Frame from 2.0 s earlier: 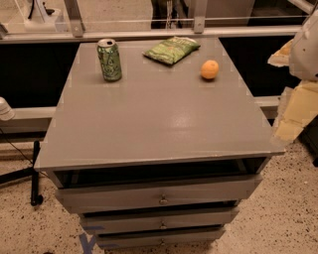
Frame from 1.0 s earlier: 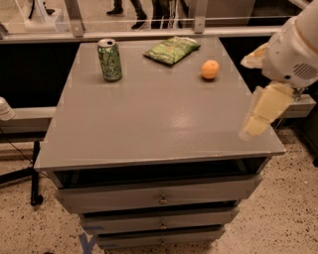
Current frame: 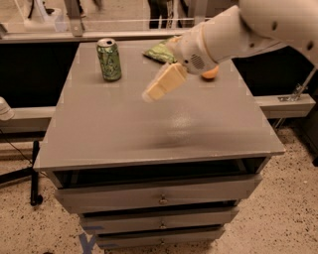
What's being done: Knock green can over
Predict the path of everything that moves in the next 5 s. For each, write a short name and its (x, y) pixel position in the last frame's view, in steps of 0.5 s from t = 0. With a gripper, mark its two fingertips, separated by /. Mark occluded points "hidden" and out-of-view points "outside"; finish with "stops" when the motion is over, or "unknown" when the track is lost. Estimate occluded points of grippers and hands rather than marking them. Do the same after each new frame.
green can: (110, 60) (110, 60) (110, 60) (110, 60) (110, 60) (110, 60) (110, 60) (112, 59) (122, 53) (131, 36) (136, 31)
robot gripper: (145, 98)/(165, 45) (143, 94)/(165, 41) (133, 91)/(160, 43) (120, 89)/(151, 48) (107, 84)/(140, 49) (96, 79)/(128, 49) (89, 74)/(116, 49) (99, 68)/(114, 51) (111, 60)/(122, 46) (121, 45)/(130, 32) (127, 42)/(135, 30)

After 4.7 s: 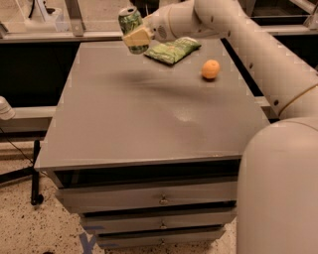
green can: (134, 30) (137, 31) (140, 54) (144, 88) (147, 106) (149, 114) (149, 115) (147, 115) (147, 115) (147, 115) (148, 118)
robot gripper: (124, 40)/(132, 28) (129, 43)/(136, 31) (137, 67)/(141, 53) (146, 101)/(146, 86) (151, 120)/(150, 103) (154, 127)/(151, 109) (154, 129)/(151, 107) (154, 132)/(151, 96) (154, 132)/(151, 91) (154, 131)/(152, 86) (154, 131)/(154, 82)

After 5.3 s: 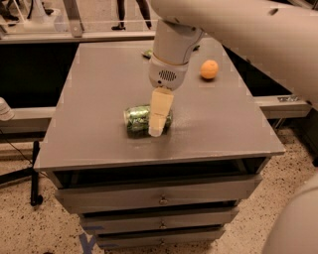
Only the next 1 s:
robot gripper: (155, 135)/(157, 83) (165, 138)/(175, 85) (182, 132)/(204, 85)

